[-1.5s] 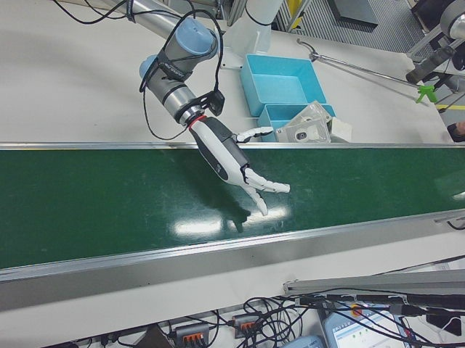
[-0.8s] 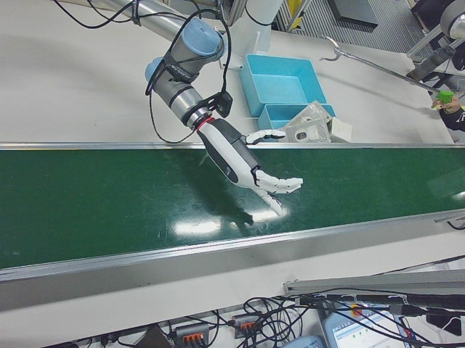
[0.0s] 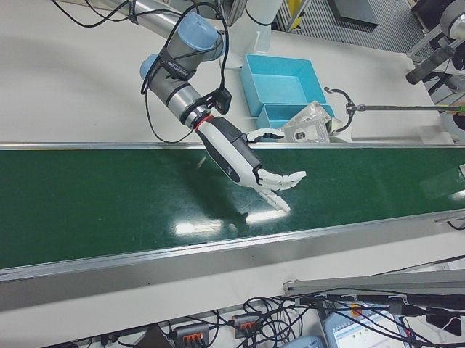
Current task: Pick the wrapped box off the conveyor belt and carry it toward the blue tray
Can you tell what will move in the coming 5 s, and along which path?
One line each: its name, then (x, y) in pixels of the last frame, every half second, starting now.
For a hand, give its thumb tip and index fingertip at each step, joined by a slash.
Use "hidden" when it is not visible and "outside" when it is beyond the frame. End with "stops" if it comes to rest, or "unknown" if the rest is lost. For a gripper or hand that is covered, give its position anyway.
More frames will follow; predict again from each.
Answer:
tall plastic-wrapped white box: (464, 170) (463, 171) (462, 172) (461, 173) (458, 172) (456, 172) (454, 170) (451, 169) (448, 168) (444, 168) (440, 168)
wrapped white box with holes: (310, 125) (305, 111) (301, 97) (297, 82) (294, 82) stops
wrapped white box with holes: (299, 135) (300, 133) (302, 131) (304, 129) (305, 127) (304, 119) (291, 80) (281, 47) stops
slim wrapped white box: (338, 133) (337, 134) (336, 135) (335, 136) (334, 137) (333, 138) (333, 138) (333, 138) (333, 138) (314, 134) (295, 131)
metal reacher with green handle: (400, 109) (395, 99) (391, 90) (387, 80) (388, 94) (390, 107) (401, 109) (408, 114) (402, 130) (398, 116) (394, 101)
left white robot hand: (284, 134)/(305, 173) (281, 132)/(305, 176) (278, 131)/(306, 179) (275, 129)/(306, 181) (276, 126)/(302, 181) (277, 124)/(299, 181) (278, 121)/(300, 180) (279, 121)/(301, 180) (283, 129)/(302, 178) (285, 127)/(307, 178) (286, 125)/(311, 177)
human hand on the right: (458, 106)/(457, 113) (455, 104)/(451, 110) (451, 103)/(444, 107) (447, 102)/(438, 104) (451, 98)/(444, 106) (455, 97)/(449, 108) (458, 104)/(453, 113) (459, 111)/(455, 119) (454, 117)/(450, 126) (452, 110)/(447, 119) (450, 103)/(445, 112)

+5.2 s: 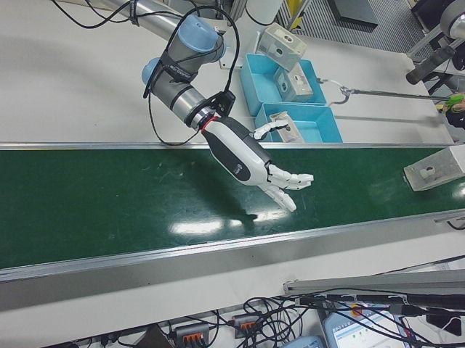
tall plastic-wrapped white box: (439, 168) (434, 168) (429, 168) (424, 168) (419, 168) (411, 169) (404, 169) (397, 169) (392, 170) (383, 170) (374, 170)
wrapped white box with holes: (281, 47) (278, 55) (275, 63) (272, 72) (268, 79) stops
metal reacher with green handle: (392, 94) (390, 86) (387, 78) (384, 70) (384, 82) (381, 84) stops
left white robot hand: (287, 123)/(313, 177) (284, 129)/(308, 183) (280, 134)/(303, 188) (277, 140)/(297, 194) (277, 141)/(296, 191) (265, 166)/(277, 173) (268, 157)/(283, 175) (274, 142)/(290, 181) (271, 157)/(268, 164) (272, 143)/(283, 187) (274, 133)/(296, 201)
human hand on the right: (450, 99)/(444, 109) (447, 100)/(441, 107) (444, 101)/(437, 106) (442, 101)/(434, 104) (444, 106)/(437, 109) outside outside outside outside outside outside

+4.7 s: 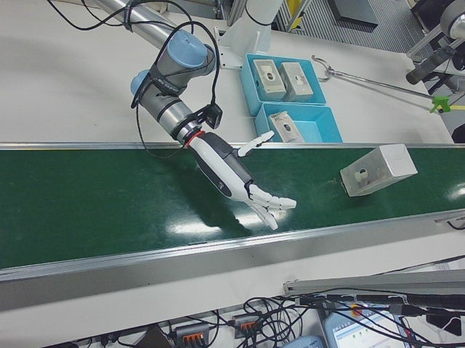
tall plastic-wrapped white box: (379, 170) (371, 170) (363, 170) (355, 171) (347, 171) (339, 171) (327, 171) (323, 170) (320, 167) (327, 147) (334, 127)
left white robot hand: (273, 133)/(296, 203) (275, 134)/(297, 199) (276, 135)/(298, 196) (277, 136)/(299, 193) (278, 136)/(299, 191) (280, 137)/(302, 192) (292, 146)/(319, 192) (301, 147)/(330, 196) (308, 144)/(339, 196) (313, 126)/(341, 170) (318, 108)/(342, 143)

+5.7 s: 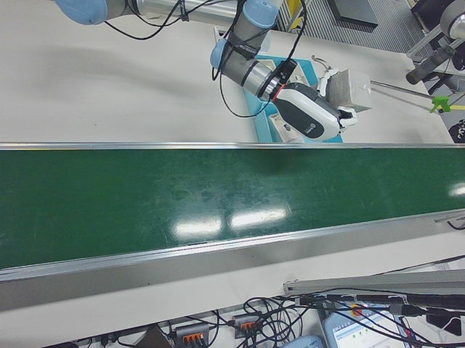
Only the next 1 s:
tall plastic-wrapped white box: (347, 91) (323, 110) (308, 121)
left white robot hand: (337, 70)/(352, 109) (343, 76)/(367, 105) (346, 79)/(376, 102)

